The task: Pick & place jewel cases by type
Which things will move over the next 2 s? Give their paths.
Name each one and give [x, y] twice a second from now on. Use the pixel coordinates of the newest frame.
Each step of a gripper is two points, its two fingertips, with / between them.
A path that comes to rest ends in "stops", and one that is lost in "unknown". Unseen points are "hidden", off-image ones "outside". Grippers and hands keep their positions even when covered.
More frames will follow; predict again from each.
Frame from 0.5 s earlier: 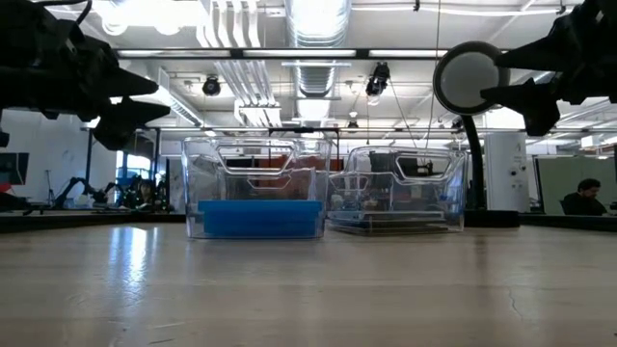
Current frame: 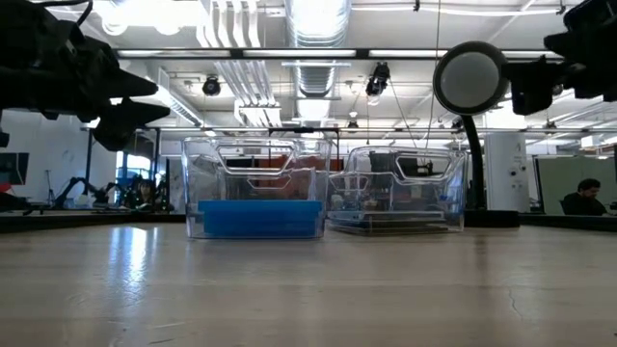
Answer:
robot's right gripper: [543, 43]/[502, 68] [537, 57]/[499, 81] stops

